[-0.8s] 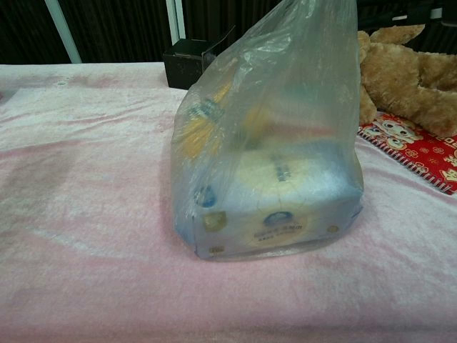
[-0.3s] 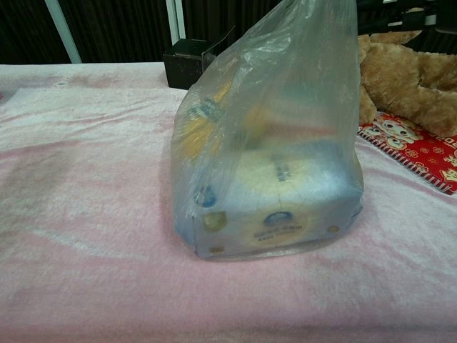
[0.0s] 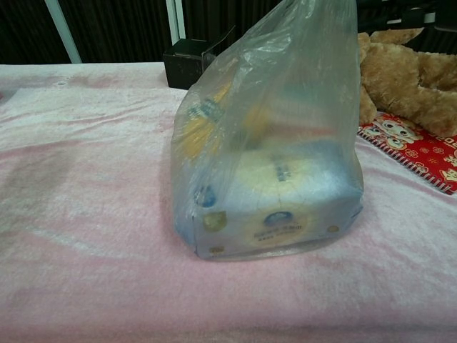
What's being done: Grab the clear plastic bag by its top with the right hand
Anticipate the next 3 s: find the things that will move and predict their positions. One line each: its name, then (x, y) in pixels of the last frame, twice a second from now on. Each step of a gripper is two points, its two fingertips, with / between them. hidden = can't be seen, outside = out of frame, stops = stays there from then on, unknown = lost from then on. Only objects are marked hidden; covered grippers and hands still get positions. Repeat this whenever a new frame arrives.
clear plastic bag with groceries: (274, 139) (274, 139) (274, 139) (273, 138) (272, 136) (277, 125) (289, 111)
right gripper: (323, 31)/(321, 9) (313, 31)/(311, 7) (301, 19)/(301, 11) (298, 9)/(298, 5) (296, 2)/(296, 0) outside outside

